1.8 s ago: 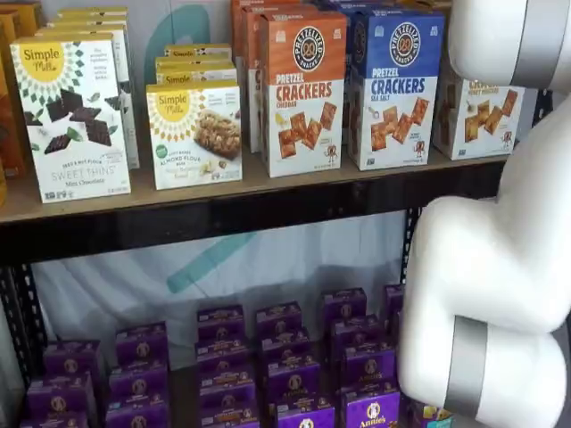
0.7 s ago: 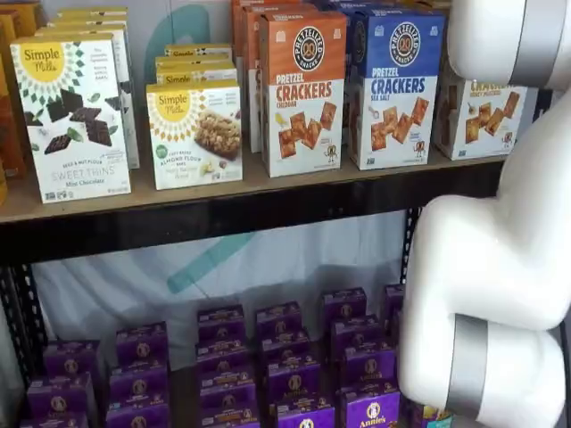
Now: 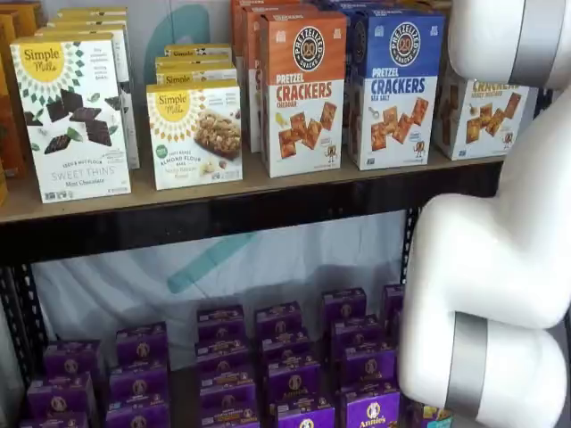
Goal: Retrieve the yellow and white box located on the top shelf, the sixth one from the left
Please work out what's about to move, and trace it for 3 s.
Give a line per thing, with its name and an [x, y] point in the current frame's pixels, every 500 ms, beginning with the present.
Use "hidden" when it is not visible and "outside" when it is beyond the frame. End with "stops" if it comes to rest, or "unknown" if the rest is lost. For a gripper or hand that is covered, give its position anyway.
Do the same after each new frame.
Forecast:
yellow and white pretzel crackers box: [486, 86] [488, 86] [490, 84] [497, 85] [502, 95] [497, 109] [492, 122]

